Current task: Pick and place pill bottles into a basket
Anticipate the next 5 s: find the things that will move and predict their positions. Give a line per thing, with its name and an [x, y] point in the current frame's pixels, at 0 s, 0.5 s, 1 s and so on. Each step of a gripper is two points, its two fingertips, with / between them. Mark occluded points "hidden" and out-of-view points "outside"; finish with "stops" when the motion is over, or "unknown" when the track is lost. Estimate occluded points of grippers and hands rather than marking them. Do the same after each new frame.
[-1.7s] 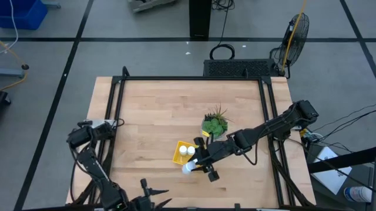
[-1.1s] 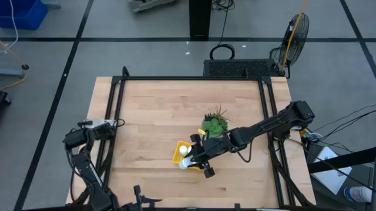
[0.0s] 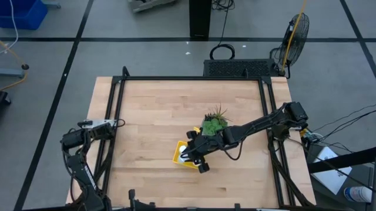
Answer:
robot's left gripper: [156, 208]/outside [156, 208]/outside [156, 208]/outside [156, 209]/outside [156, 209]/outside [156, 209]/outside [156, 209]/outside [149, 200]/[151, 209] [141, 180]/[142, 189] [124, 160]/[124, 169] [131, 146]/[133, 154]
robot's right gripper: [185, 160]/[183, 154] [188, 157]/[186, 151] [188, 160]/[187, 154] [189, 163]/[187, 157] [188, 163]/[186, 157] [189, 166]/[186, 159] [190, 167]/[186, 159] [190, 168]/[186, 159] [204, 181]/[199, 170] [216, 185]/[210, 174] [218, 183]/[212, 172]

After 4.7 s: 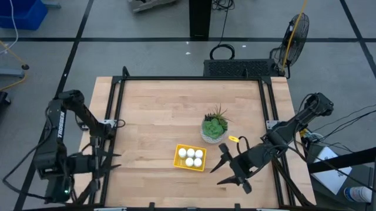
robot's left gripper: [121, 156]/[121, 165] [138, 135]/[140, 143] [138, 110]/[143, 116] [158, 111]/[163, 115] [181, 129]/[180, 136] [164, 128]/[162, 135] [155, 133]/[153, 139] [155, 135]/[153, 141] [154, 136]/[153, 142] [154, 136]/[152, 142] [150, 138]/[147, 144]
robot's right gripper: [217, 184]/[212, 173] [217, 183]/[212, 172] [218, 182]/[212, 170] [218, 182]/[212, 170] [222, 188]/[215, 176] [221, 189]/[214, 178] [228, 179]/[222, 169] [243, 159]/[238, 149] stops

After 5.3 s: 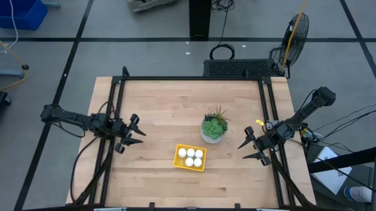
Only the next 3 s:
robot's left gripper: [146, 136]/[143, 142] [142, 137]/[139, 143] [138, 141]/[134, 147] [139, 144]/[134, 150] [141, 143]/[137, 149] stops
robot's right gripper: [243, 158]/[238, 149] [243, 158]/[238, 149] [241, 145]/[238, 136] [247, 135]/[243, 126] [250, 133]/[247, 124] [237, 136]/[236, 128] [237, 136]/[237, 128]

